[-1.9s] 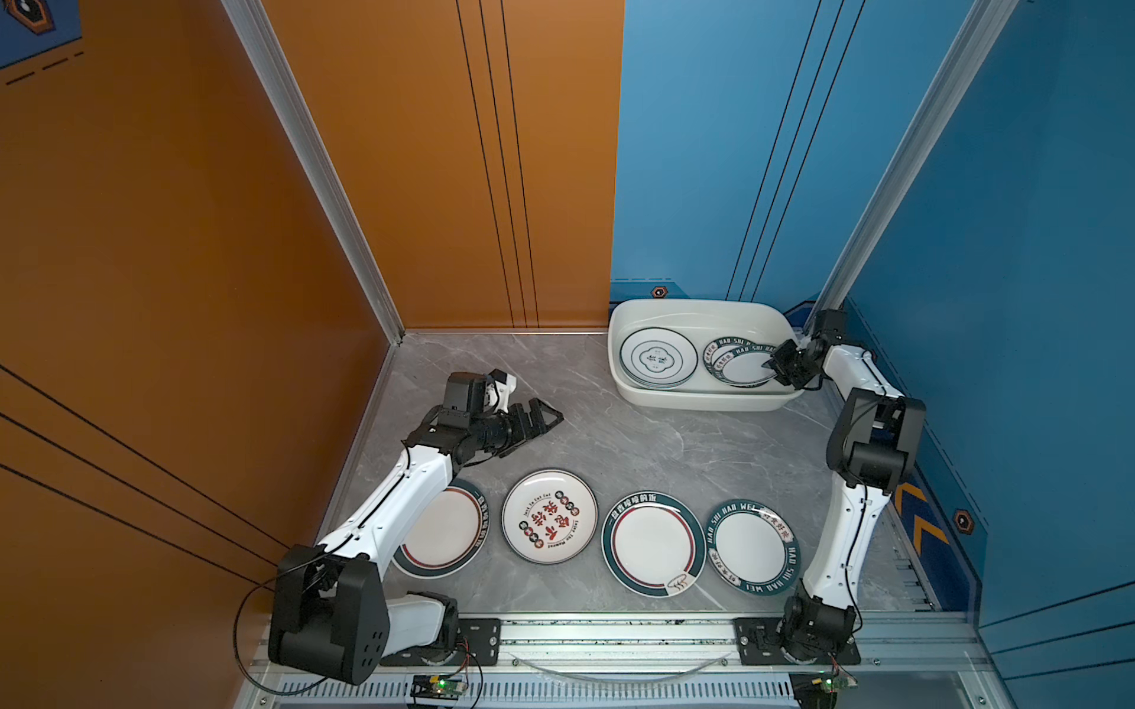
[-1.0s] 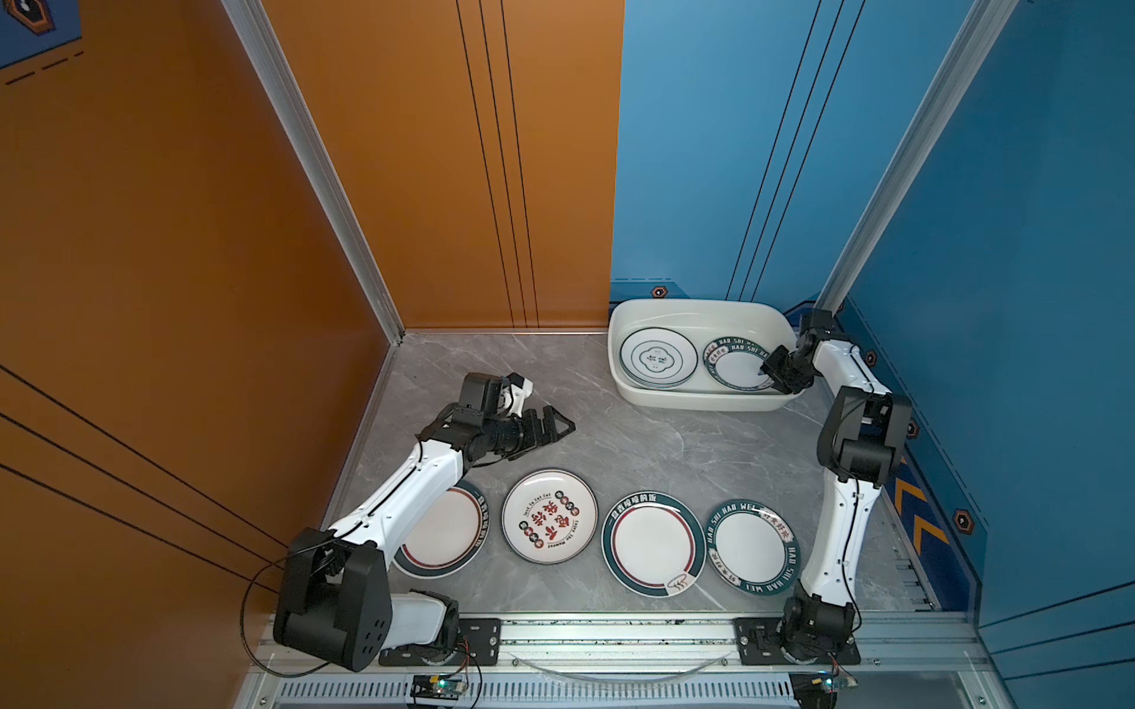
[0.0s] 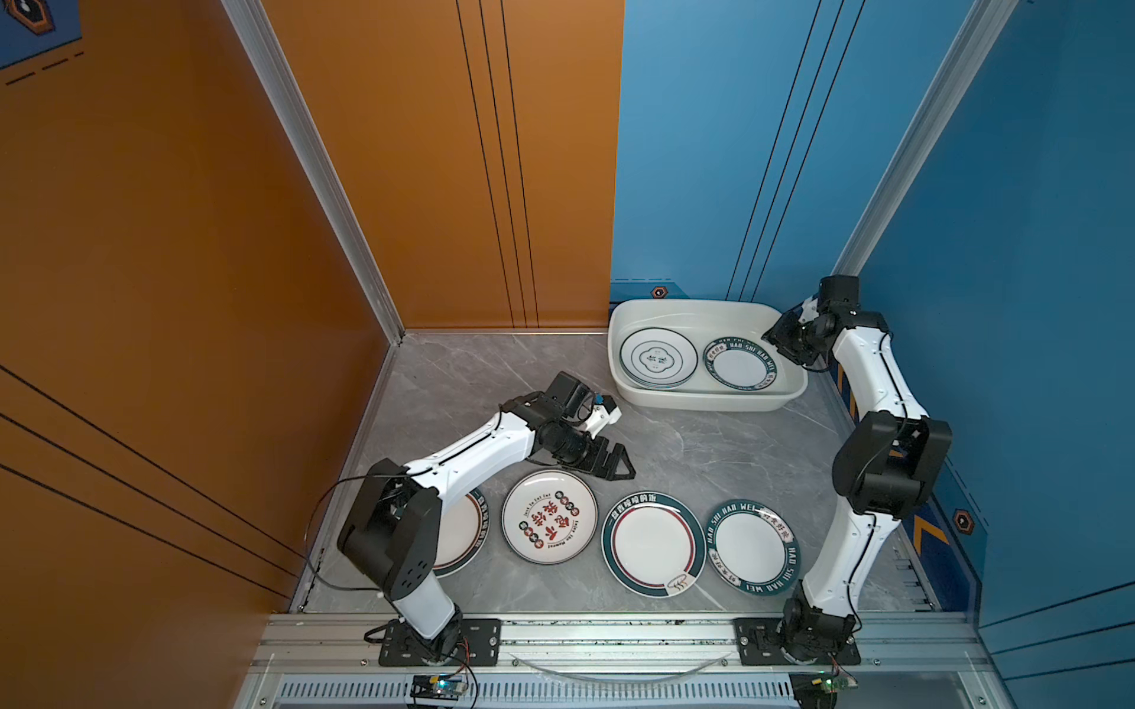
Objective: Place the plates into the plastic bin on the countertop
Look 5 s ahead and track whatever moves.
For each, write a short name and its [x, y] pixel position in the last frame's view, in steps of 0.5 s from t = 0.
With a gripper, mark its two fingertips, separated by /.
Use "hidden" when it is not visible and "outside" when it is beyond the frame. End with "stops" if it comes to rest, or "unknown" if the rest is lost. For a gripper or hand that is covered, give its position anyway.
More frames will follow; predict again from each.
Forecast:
white plate with green and red rim: [653, 544] [653, 544] [653, 544] [653, 544] [653, 544] [658, 551] [658, 551] [640, 497] [630, 457] [620, 431] [618, 423]
robot's left gripper: [601, 468]/[633, 475] [611, 473]/[638, 489] [615, 483]/[636, 499] [622, 495]/[635, 506] [628, 503]/[636, 510] [635, 512]/[636, 513] [634, 512]/[635, 513] [610, 464]/[611, 464] [596, 434]/[597, 434] [584, 417]/[585, 417] [582, 410]/[584, 409]
robot's right gripper: [763, 337]/[777, 349] [731, 381]/[746, 391] [727, 386]/[742, 397] [726, 386]/[741, 396] [727, 386]/[742, 396] [727, 387]/[742, 398] [729, 386]/[744, 397] [712, 387]/[731, 401] [677, 394]/[693, 405] [659, 403]/[673, 411] [643, 419]/[649, 423]

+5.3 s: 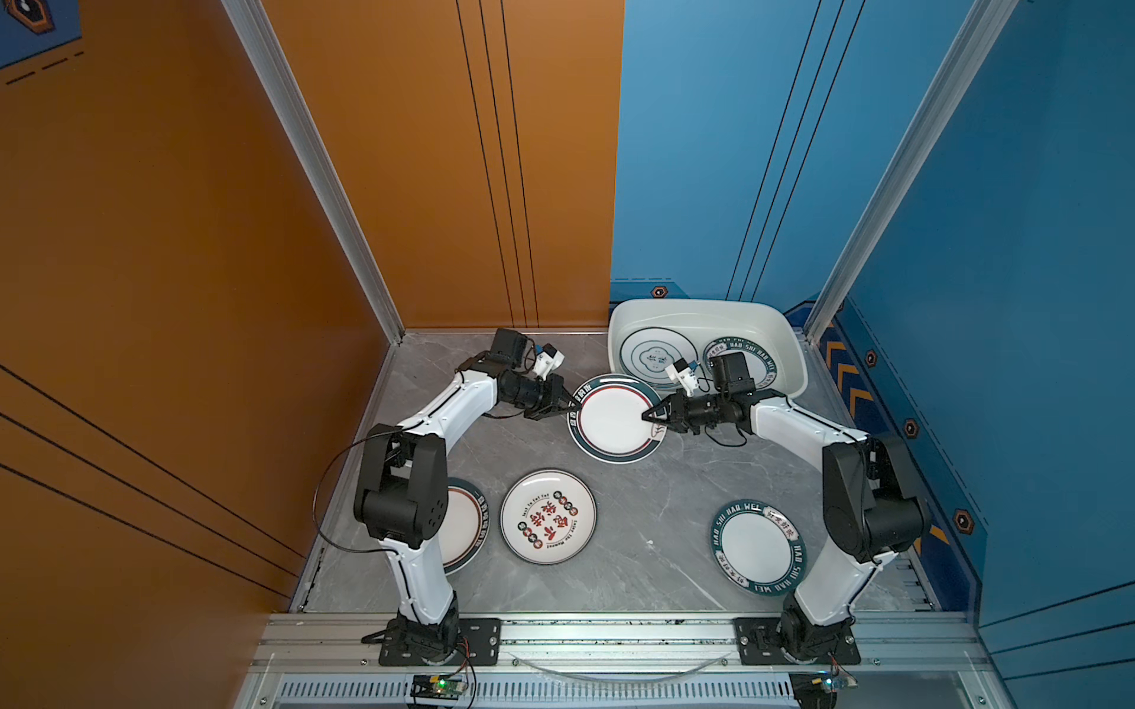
white plate with green and red rim: [617, 418] [614, 417] [653, 365] [671, 346] [671, 351] [669, 357] [666, 358] stops
robot's left gripper: [579, 407]/[581, 407] [570, 404]/[583, 399] [533, 413]/[563, 401] [496, 424]/[526, 408] [492, 427]/[523, 411] [491, 427]/[523, 411] [491, 434]/[523, 419] [485, 452]/[520, 440] [484, 464]/[523, 459] [491, 448]/[528, 442] [492, 447]/[528, 441]
robot's right gripper: [642, 418]/[644, 419] [638, 417]/[640, 418] [676, 364]/[677, 365] [697, 341]/[698, 343] [690, 360]/[692, 362] [688, 357]/[692, 362] [690, 358]/[701, 366] [687, 366]/[700, 375] [685, 352]/[701, 360] [638, 404]/[655, 407] [601, 480]/[617, 480]

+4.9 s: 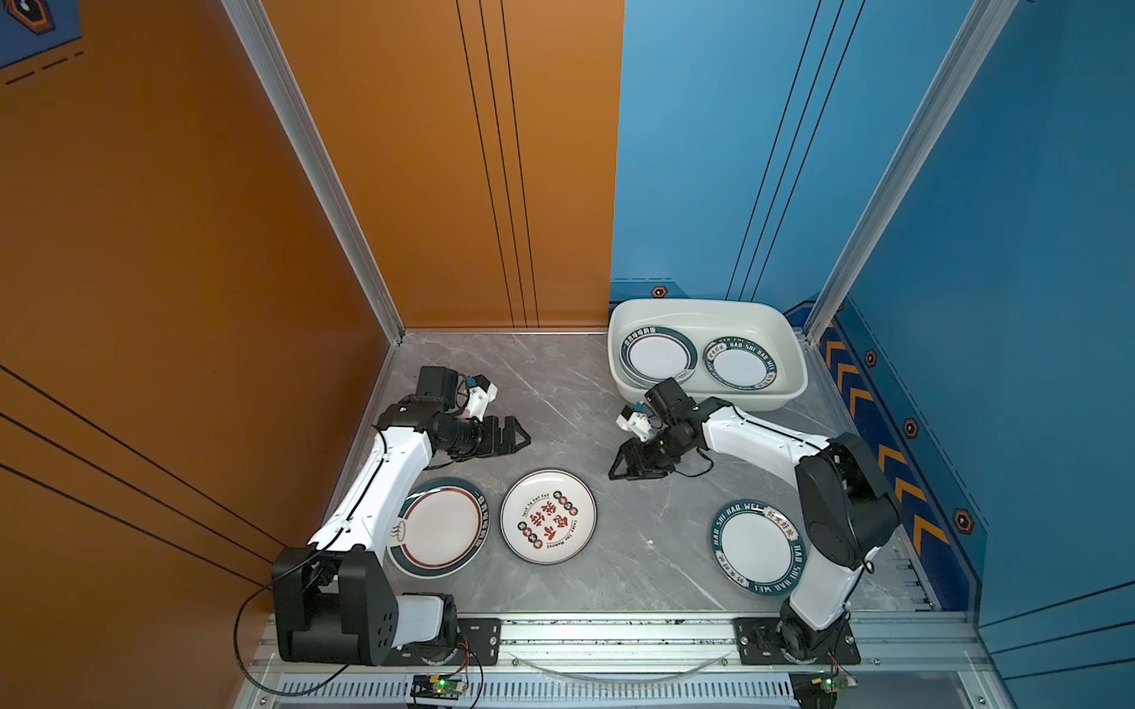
white plate with red characters: [548, 516] [548, 516] [544, 517] [546, 510] [571, 474] [588, 445] [594, 434] [598, 434] [602, 434] [605, 433] [615, 417]
robot's left gripper: [492, 447]/[528, 441] [492, 447]/[529, 441] [492, 447]/[529, 441] [493, 447]/[530, 441] [502, 448]/[536, 440] [525, 450]/[552, 441] [556, 430]/[566, 425] [566, 425]/[567, 425] [570, 427]/[571, 426] [575, 424]/[577, 423] [569, 430]/[587, 421]
robot's right gripper: [610, 477]/[626, 478] [586, 497]/[602, 497] [577, 506]/[584, 506] [577, 501]/[578, 501] [606, 464]/[608, 465] [631, 434]/[632, 434] [633, 430]/[634, 430] [633, 429]/[635, 431] [625, 426]/[628, 429] [623, 425]/[624, 427] [633, 420]/[635, 422]

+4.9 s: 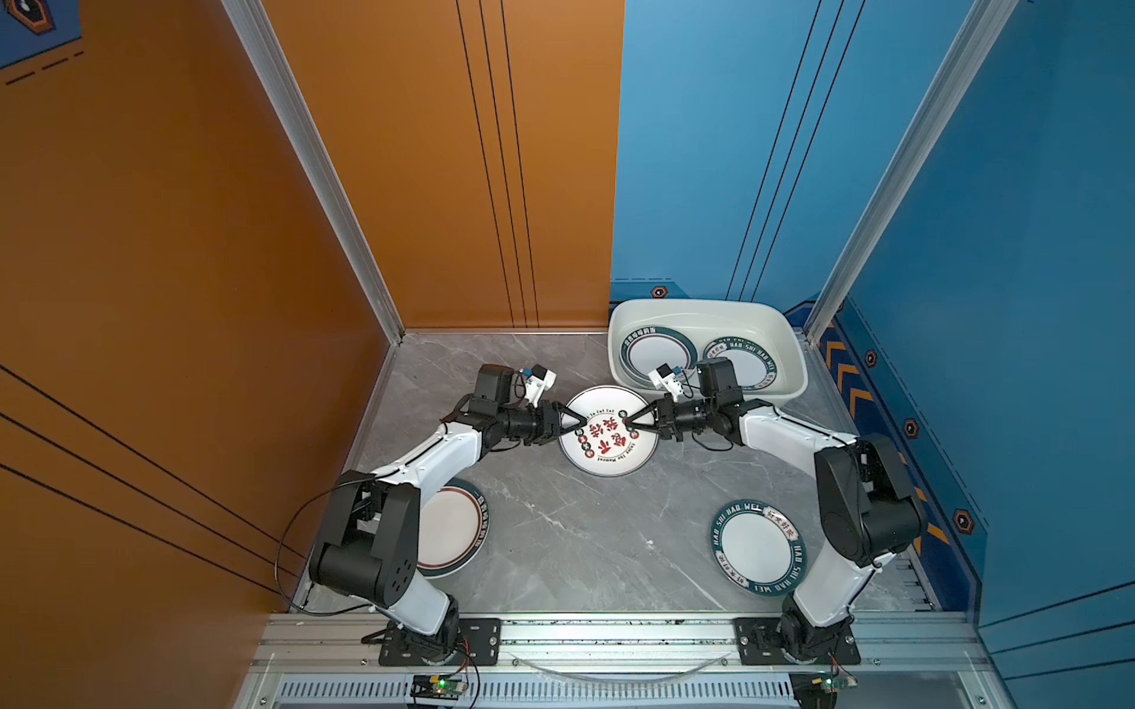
white plate with red characters: [608, 431] [644, 363] [666, 350] [674, 353] [673, 357] [670, 358] [666, 358] stops
robot's left gripper: [574, 427]/[585, 422] [544, 421]/[569, 410] [519, 426]/[545, 413] [514, 428]/[539, 414] [513, 431]/[539, 417] [512, 431]/[538, 417] [513, 435]/[538, 420] [511, 436]/[536, 422] [516, 438]/[541, 425] [587, 459]/[619, 459] [679, 486]/[707, 493]
robot's right gripper: [627, 423]/[628, 425] [663, 360]/[665, 362] [691, 338]/[693, 340] [691, 354]/[693, 356] [691, 354]/[693, 357] [686, 359]/[695, 367] [683, 359]/[696, 367] [686, 364]/[701, 372] [688, 364]/[703, 371] [722, 332]/[739, 340] [739, 376]/[755, 386]

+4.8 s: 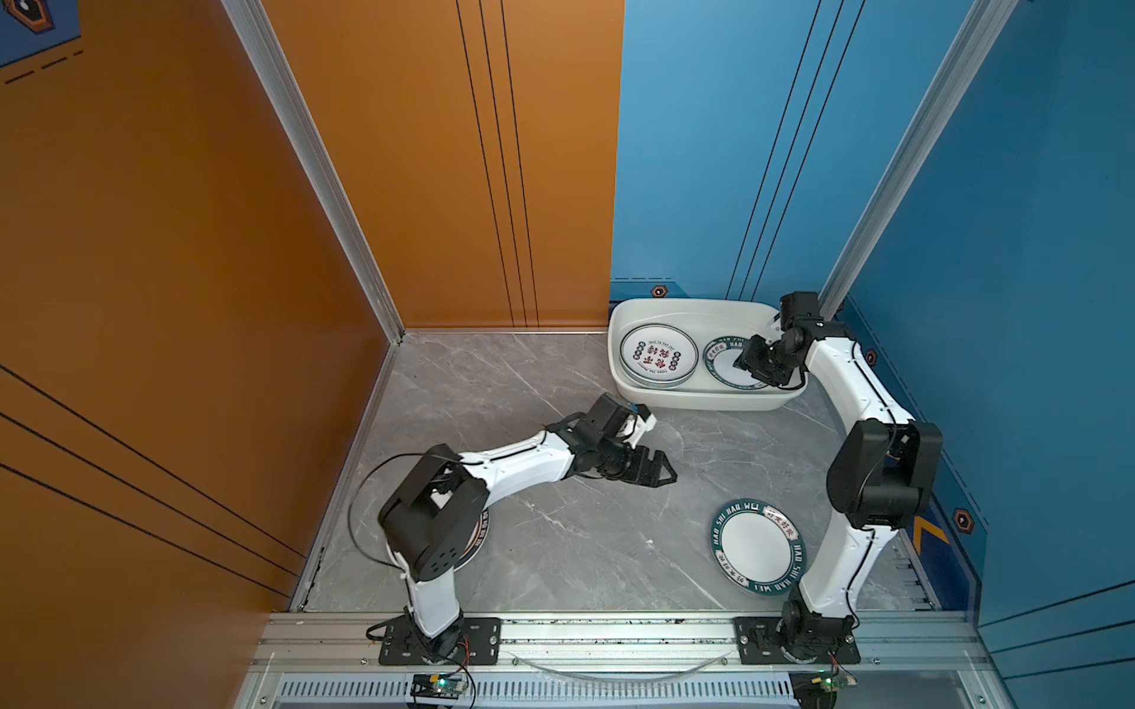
white plate with green lettered rim: [757, 546] [757, 546] [757, 546] [759, 549] [762, 555] [723, 522] [672, 479] [622, 436] [614, 423] [614, 412] [614, 407]
robot's left gripper: [644, 474]/[677, 480] [701, 503]/[724, 511] [713, 522]/[730, 528] [719, 526]/[729, 529] [724, 529]/[728, 530] [706, 517]/[708, 517] [622, 459]/[623, 459] [585, 430]/[586, 429] [574, 419]/[575, 418] [573, 407]/[574, 406] [574, 407]/[575, 406]
robot's right gripper: [735, 365]/[752, 375] [746, 374]/[763, 385] [745, 379]/[762, 390] [745, 380]/[761, 391] [745, 382]/[761, 393] [741, 381]/[757, 392] [716, 371]/[731, 385] [684, 381]/[698, 393] [650, 397]/[663, 404] [635, 409]/[642, 413] [633, 405]/[635, 407]

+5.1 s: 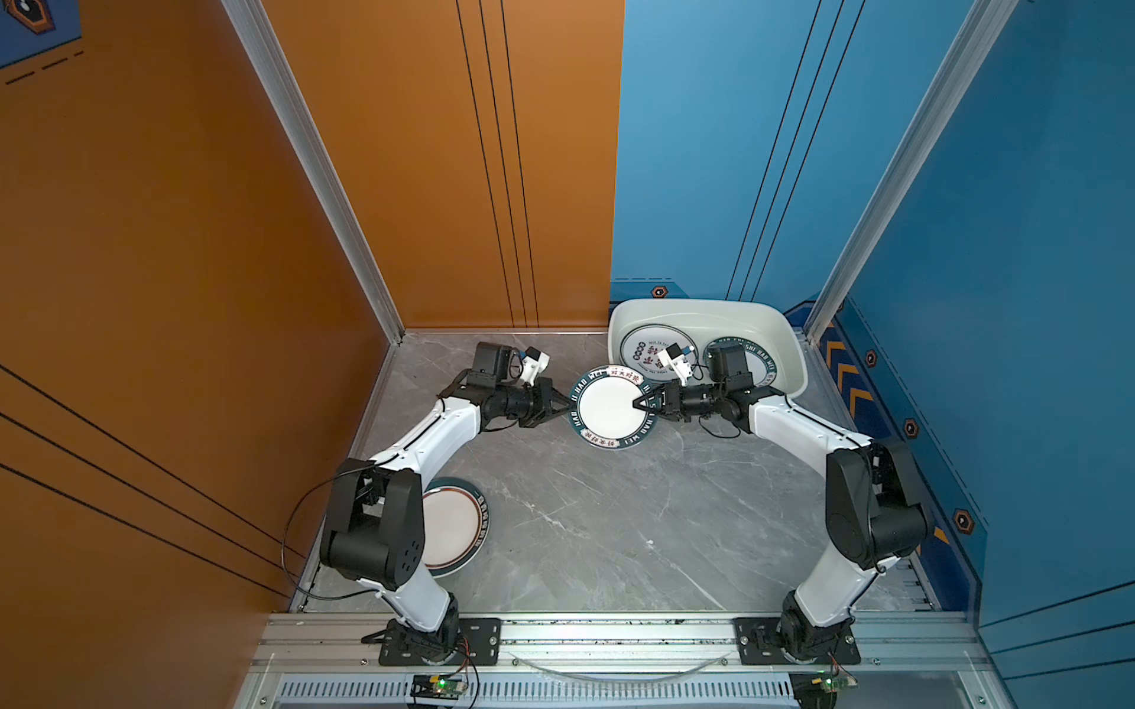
white plate with green lettered rim: [614, 406] [614, 411] [674, 384] [735, 356] [751, 361] [751, 364] [750, 365] [747, 364] stops
robot's left gripper: [575, 407]/[576, 406] [569, 412]/[582, 402] [542, 409]/[567, 393] [518, 420]/[542, 400] [513, 421]/[537, 401] [513, 423]/[537, 403] [513, 422]/[536, 403] [512, 423]/[536, 403] [507, 423]/[531, 403] [483, 422]/[505, 398] [437, 428]/[457, 398]
robot's right gripper: [634, 405]/[635, 406] [636, 408]/[637, 408] [707, 352]/[708, 353] [760, 350]/[761, 352] [765, 368]/[766, 370] [766, 367]/[767, 369] [766, 369]/[773, 381] [770, 370]/[782, 382] [759, 370]/[771, 383] [761, 331]/[775, 345] [604, 382]/[620, 388]

